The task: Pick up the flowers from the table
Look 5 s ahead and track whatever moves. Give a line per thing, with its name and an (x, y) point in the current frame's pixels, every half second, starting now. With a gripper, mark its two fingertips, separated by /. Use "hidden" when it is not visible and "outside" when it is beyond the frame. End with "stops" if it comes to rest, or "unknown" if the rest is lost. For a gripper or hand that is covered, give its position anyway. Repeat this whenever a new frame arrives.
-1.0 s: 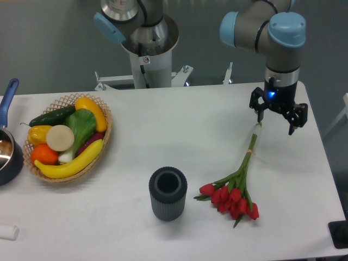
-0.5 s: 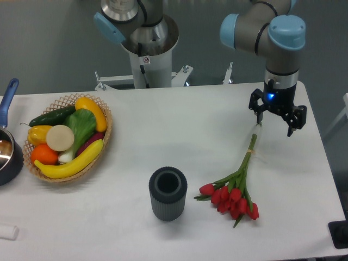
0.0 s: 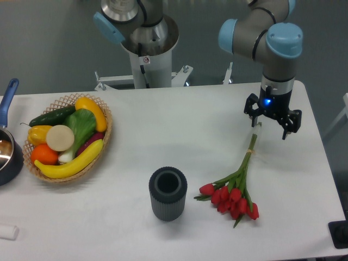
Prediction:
bunch of red tulips: (234, 187) (234, 187) (234, 187) (234, 187) (234, 187) (234, 187) (233, 186) (234, 186) (242, 186) (253, 180) (267, 156)
gripper: (283, 137)/(255, 125) (268, 146)/(242, 134) (254, 161)/(228, 149) (254, 168)/(228, 156) (254, 170)/(228, 158) (250, 171)/(231, 162) (248, 171)/(237, 166) (248, 171)/(240, 167) (256, 169)/(249, 167) (265, 163)/(257, 161) (270, 143)/(260, 141)

